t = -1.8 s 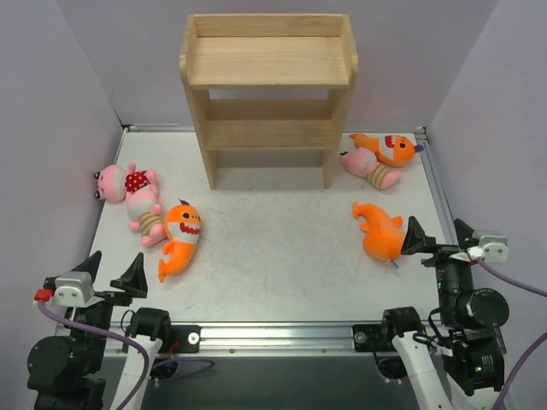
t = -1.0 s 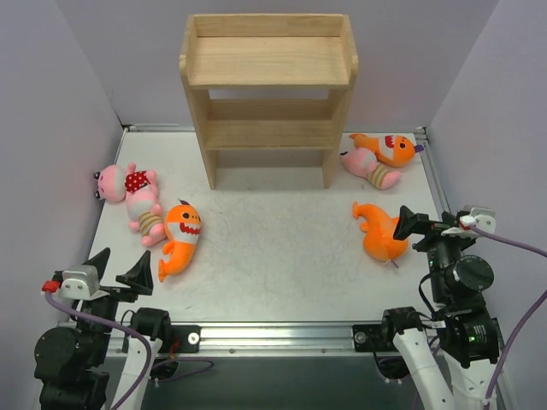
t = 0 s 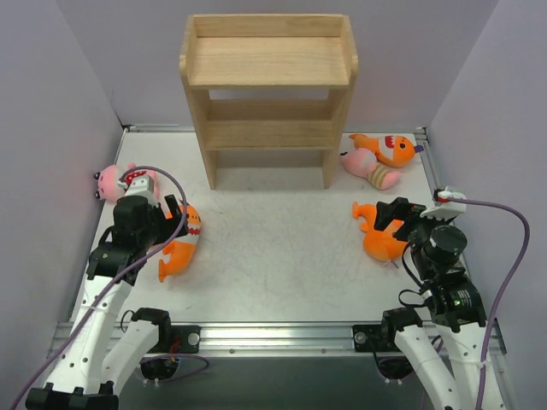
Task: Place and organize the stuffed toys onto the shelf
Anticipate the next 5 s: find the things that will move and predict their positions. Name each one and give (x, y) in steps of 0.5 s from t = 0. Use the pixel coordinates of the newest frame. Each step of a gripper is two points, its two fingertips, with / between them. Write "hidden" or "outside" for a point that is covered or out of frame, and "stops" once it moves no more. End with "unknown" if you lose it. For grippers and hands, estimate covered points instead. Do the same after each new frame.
orange shark plush: (180, 237) (180, 237) (182, 236) (192, 230) (218, 224) (254, 219) (252, 217) (255, 211) (259, 203) (263, 196) (262, 196)
robot's left gripper: (157, 226)/(186, 219) (169, 241)/(197, 235) (170, 247)/(200, 242) (188, 240)/(192, 239) (219, 232)/(222, 233) (249, 229)/(251, 231) (250, 229)/(252, 230) (239, 221)/(258, 232) (220, 221)/(243, 227) (223, 219)/(246, 232) (234, 213)/(256, 231)
robot's right gripper: (380, 202)/(413, 208) (379, 198)/(410, 205) (377, 196)/(408, 203) (374, 195)/(405, 201) (343, 199)/(370, 196) (275, 218)/(295, 209) (258, 214)/(272, 207) (264, 207)/(265, 207) (276, 191)/(277, 191) stops

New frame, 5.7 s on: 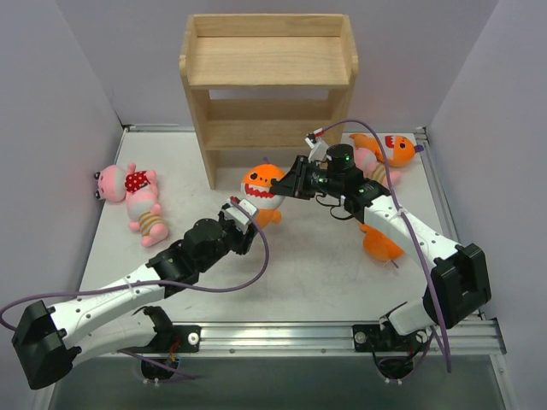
orange shark plush: (261, 197) (260, 199) (254, 178) (245, 143) (240, 121) (233, 114) (232, 113) stops
robot's left gripper: (246, 217)/(259, 228) (251, 222)/(252, 222) (248, 215)/(249, 216) (241, 167)/(241, 167) (238, 145)/(239, 145) (232, 135)/(232, 135) (230, 133)/(231, 133) (228, 133)/(234, 135) (225, 132)/(231, 134) (222, 125)/(231, 127) (222, 128)/(235, 131)
robot's right gripper: (273, 190)/(273, 190) (271, 189)/(277, 190) (295, 168)/(318, 167) (322, 164)/(352, 160) (329, 167)/(360, 164) (332, 170)/(363, 167) (332, 172)/(363, 169) (335, 173)/(366, 170) stops

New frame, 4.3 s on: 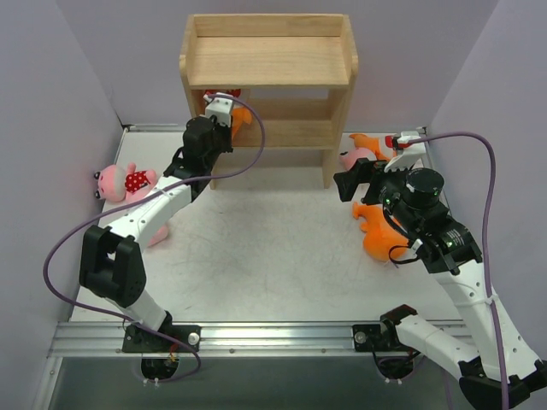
orange shark plush: (227, 107) (229, 110) (229, 110) (230, 114) stops
orange shark plush: (381, 233) (381, 233) (381, 233) (381, 233) (381, 233) (381, 233) (381, 233) (381, 235) (376, 233) (357, 223) (316, 215)
robot's left gripper: (224, 126)/(231, 127) (222, 128)/(234, 131) (220, 127)/(237, 131) (215, 126)/(239, 130) (200, 141)/(230, 145) (175, 204)/(206, 210) (182, 214)/(211, 224) (181, 214)/(210, 225) (181, 213)/(210, 224) (191, 212)/(218, 227) (231, 212)/(251, 240)
robot's right gripper: (338, 174)/(369, 171) (338, 174)/(369, 172) (338, 175)/(369, 172) (338, 175)/(369, 172) (339, 177)/(371, 175) (356, 190)/(387, 199) (368, 220)/(398, 236) (370, 235)/(395, 250) (379, 244)/(382, 245) (362, 235)/(364, 235) (330, 225)/(331, 226)

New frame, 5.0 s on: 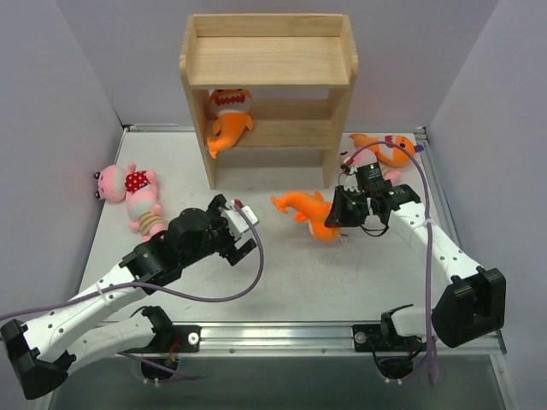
orange shark plush: (314, 214) (299, 214) (294, 219) (292, 220) (291, 220) (287, 225) (278, 212) (275, 200) (274, 196) (273, 194) (279, 180)
robot's left gripper: (233, 212)/(253, 240) (257, 206)/(267, 238) (270, 198)/(276, 229) (272, 205)/(275, 235) (273, 218)/(273, 218) (271, 225)/(271, 225) (261, 216)/(262, 217) (262, 210)/(262, 210) (262, 210)/(262, 211) (259, 209)/(262, 211) (235, 192)/(254, 204)
robot's right gripper: (327, 225)/(329, 225) (312, 223)/(314, 222) (303, 229)/(304, 228) (301, 230)/(303, 230) (298, 228)/(300, 228) (296, 211)/(317, 206) (310, 188)/(332, 182) (301, 199)/(320, 186) (284, 204)/(297, 188) (287, 195)/(287, 195) (292, 177)/(292, 177)

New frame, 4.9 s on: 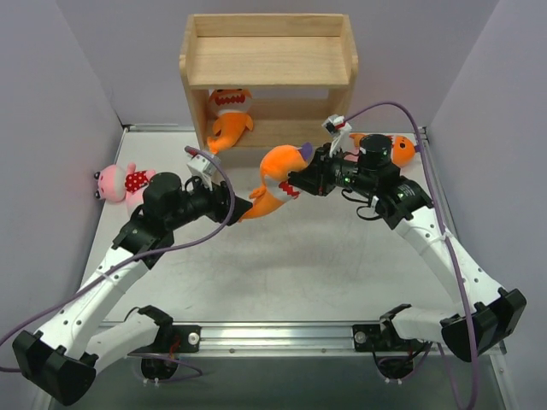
orange shark plush: (279, 179) (284, 183) (284, 184) (284, 184) (284, 186) (286, 195) (277, 185) (278, 139) (282, 133) (281, 124) (278, 116)
robot's left gripper: (235, 193)/(252, 203) (257, 206)/(277, 230) (263, 206)/(283, 229) (265, 204)/(282, 220) (274, 211)/(275, 212) (271, 219)/(271, 219) (262, 210)/(262, 210) (269, 160)/(269, 160) (274, 157)/(274, 157) (272, 146)/(272, 146) (274, 138)/(274, 138)
robot's right gripper: (291, 179)/(292, 179) (295, 183)/(296, 183) (295, 183)/(296, 183) (295, 183)/(296, 183) (295, 185)/(296, 185) (292, 179)/(311, 179) (333, 159)/(364, 159) (348, 161)/(381, 163) (357, 163)/(392, 166) (361, 163)/(396, 166) (361, 165)/(396, 169)

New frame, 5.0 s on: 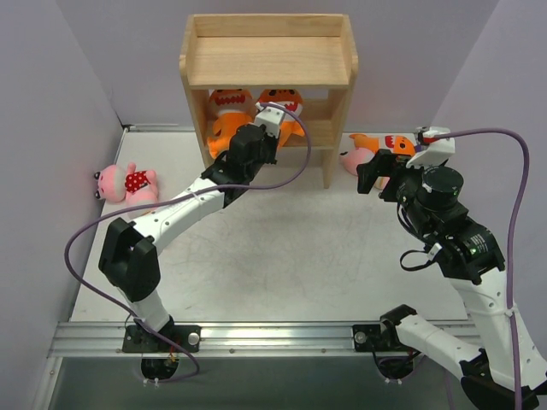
robot's left gripper: (274, 138)/(274, 138) (272, 138)/(272, 138) (270, 134)/(270, 134) (267, 134)/(272, 135) (264, 133)/(271, 135) (256, 131)/(282, 137) (216, 133)/(246, 135) (206, 154)/(232, 155) (257, 150)/(278, 170) (277, 145)/(289, 168) (281, 140)/(289, 160)
robot's right gripper: (361, 165)/(396, 169) (362, 167)/(397, 170) (363, 167)/(398, 170) (362, 167)/(397, 170) (362, 167)/(397, 171) (361, 168)/(396, 171) (342, 174)/(373, 175) (330, 175)/(358, 176) (336, 174)/(365, 176) (342, 176)/(372, 178) (347, 170)/(379, 172)

